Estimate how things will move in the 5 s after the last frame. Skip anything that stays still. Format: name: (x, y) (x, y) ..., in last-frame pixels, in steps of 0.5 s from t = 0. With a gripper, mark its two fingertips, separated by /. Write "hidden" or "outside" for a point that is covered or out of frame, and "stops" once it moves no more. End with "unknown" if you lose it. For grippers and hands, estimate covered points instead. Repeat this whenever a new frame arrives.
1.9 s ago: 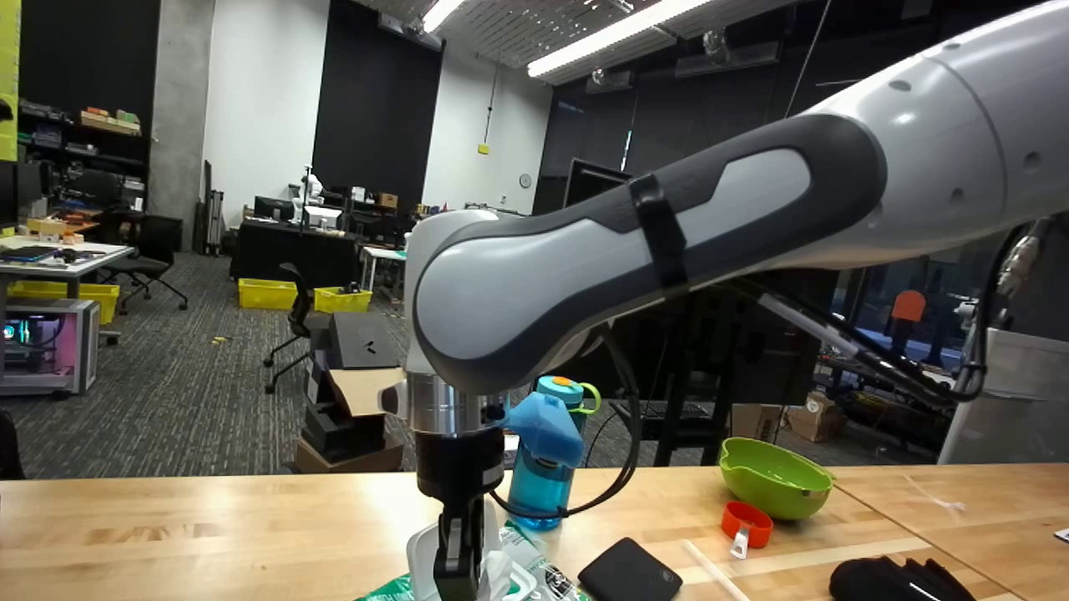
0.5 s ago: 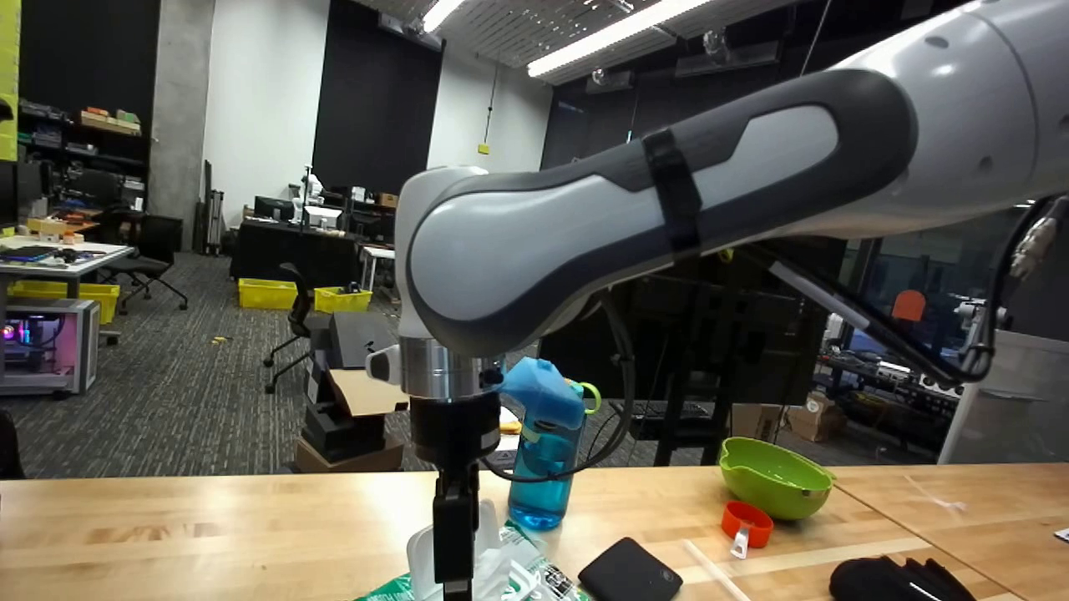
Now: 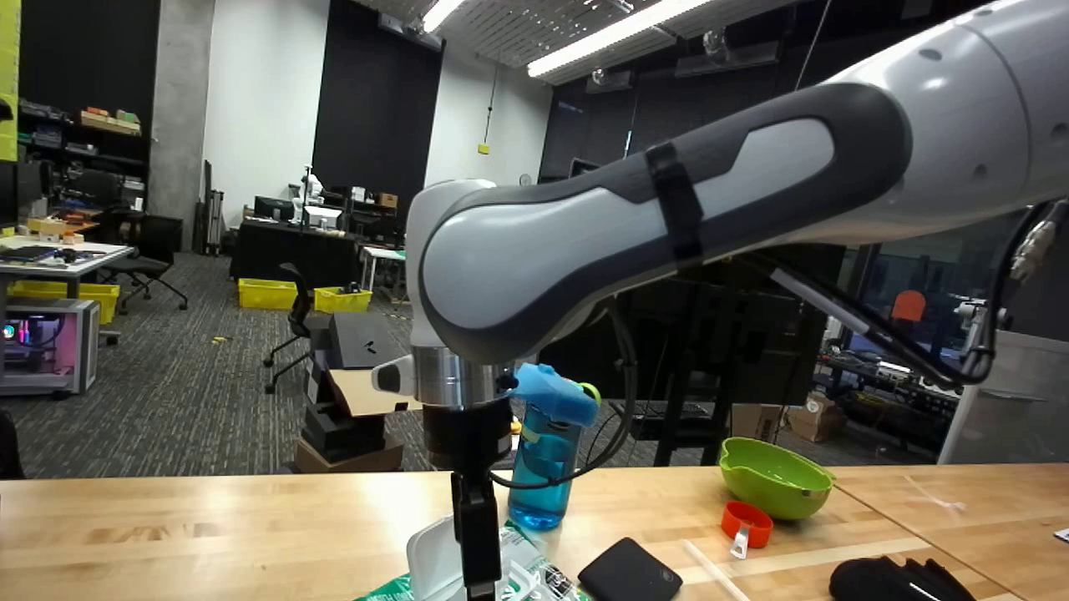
gripper: (472, 550)/outside (480, 578)/outside outside outside (483, 590)/(483, 591) (479, 571)/(482, 585) (460, 554)/(484, 598) (442, 558)/outside (432, 583)/outside outside outside

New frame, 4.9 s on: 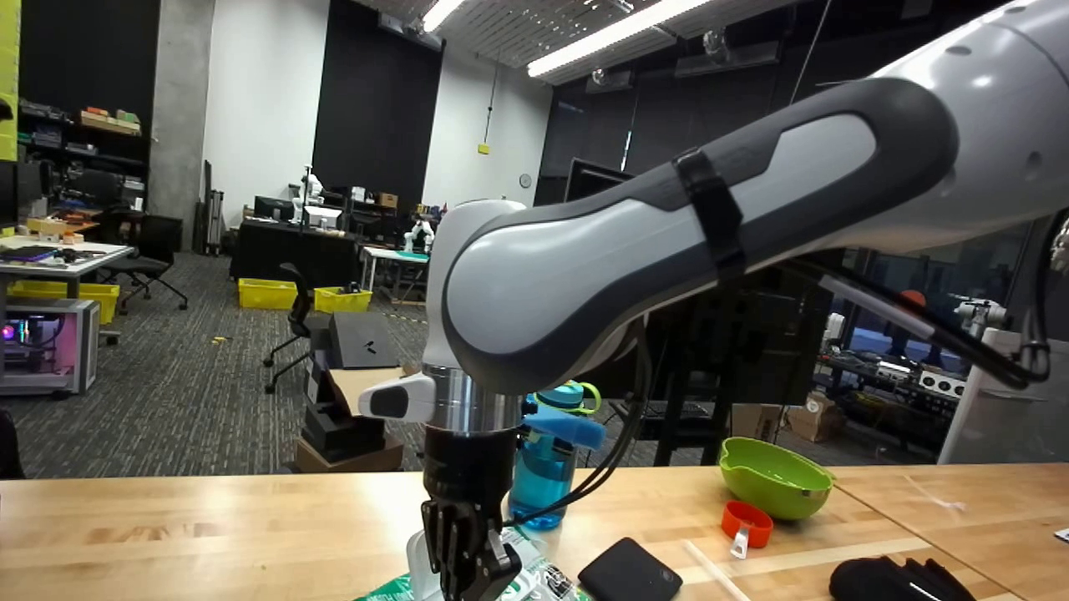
white wet wipe: (478, 593) (479, 590) (478, 578) (477, 564) (476, 549) (475, 536) (475, 523) (473, 509) (472, 490) (468, 470) (454, 451)
gripper: outside outside (467, 599)/(468, 599) (468, 553)/(469, 554) (457, 526)/(457, 527) (451, 498)/(451, 499) (446, 468)/(446, 469) (444, 437)/(444, 438) (439, 405)/(439, 406) (433, 375)/(433, 376) (434, 350)/(434, 351)

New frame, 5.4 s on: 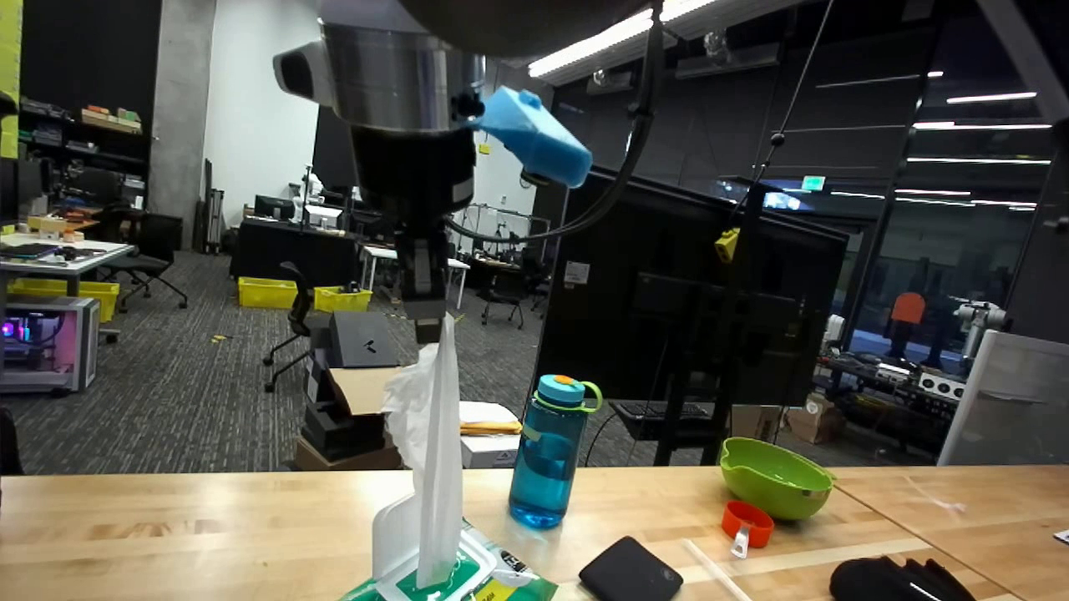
white wet wipe: (431, 442) (431, 428) (431, 414) (431, 400) (435, 387) (434, 372) (429, 352) (364, 343) (394, 336) (426, 371) (463, 432)
gripper: (430, 336)/(430, 337) (427, 323)/(427, 323) (428, 288)/(427, 289) (429, 257)/(429, 258) (427, 230)/(427, 230) (419, 202)/(419, 203) (404, 170)/(404, 171) (396, 140)/(396, 141) (406, 133)/(406, 134) (455, 179)/(455, 179) (529, 269)/(529, 270)

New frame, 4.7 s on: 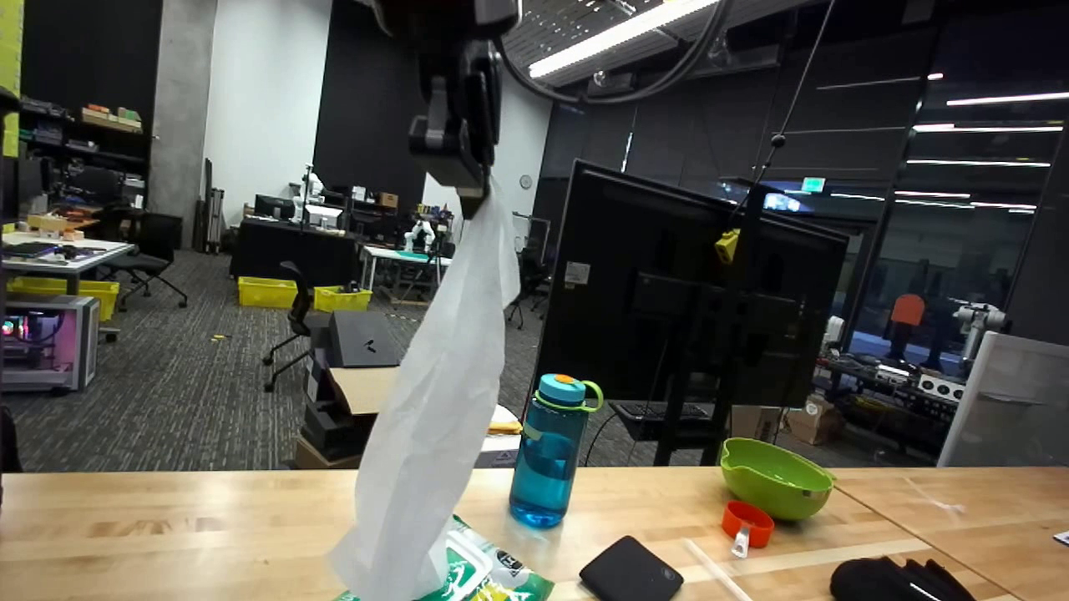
white wet wipe: (436, 392) (477, 452) (509, 498) (526, 542) (568, 583) (647, 586) (728, 588) (773, 588) (757, 591) (705, 598) hidden
gripper: (480, 214)/(479, 215) (555, 287)/(554, 287) (611, 358)/(610, 359) (630, 440)/(629, 441) (632, 520)/(631, 521) (670, 528)/(669, 528) (757, 539)/(756, 539) (792, 532)/(791, 532) (738, 542)/(737, 543) (671, 583)/(670, 584) outside

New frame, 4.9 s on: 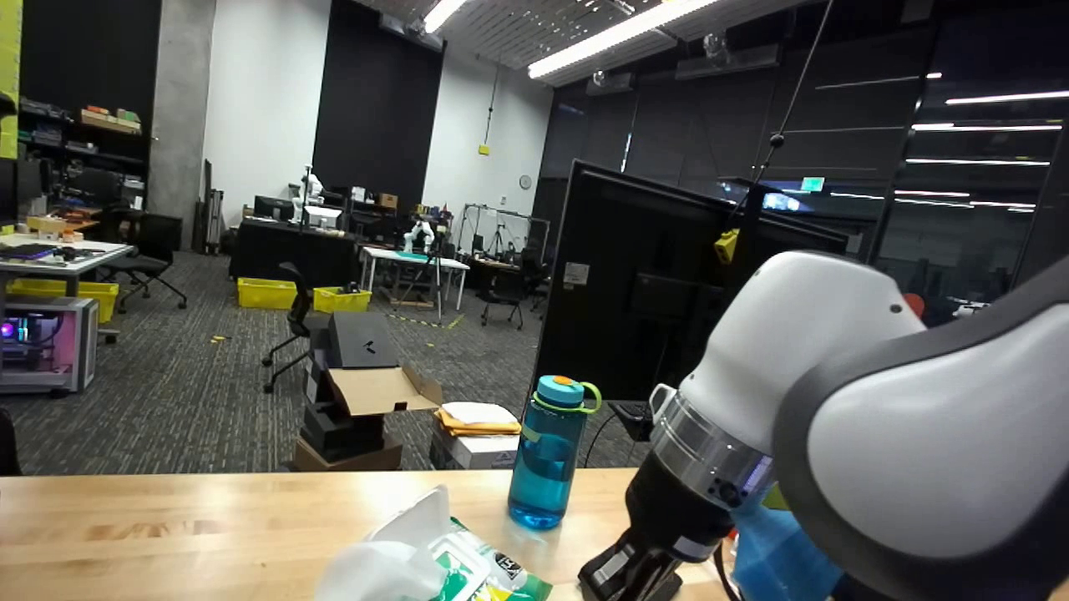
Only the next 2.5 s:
gripper: outside outside outside outside (650, 585)/outside (685, 578)/(614, 587)

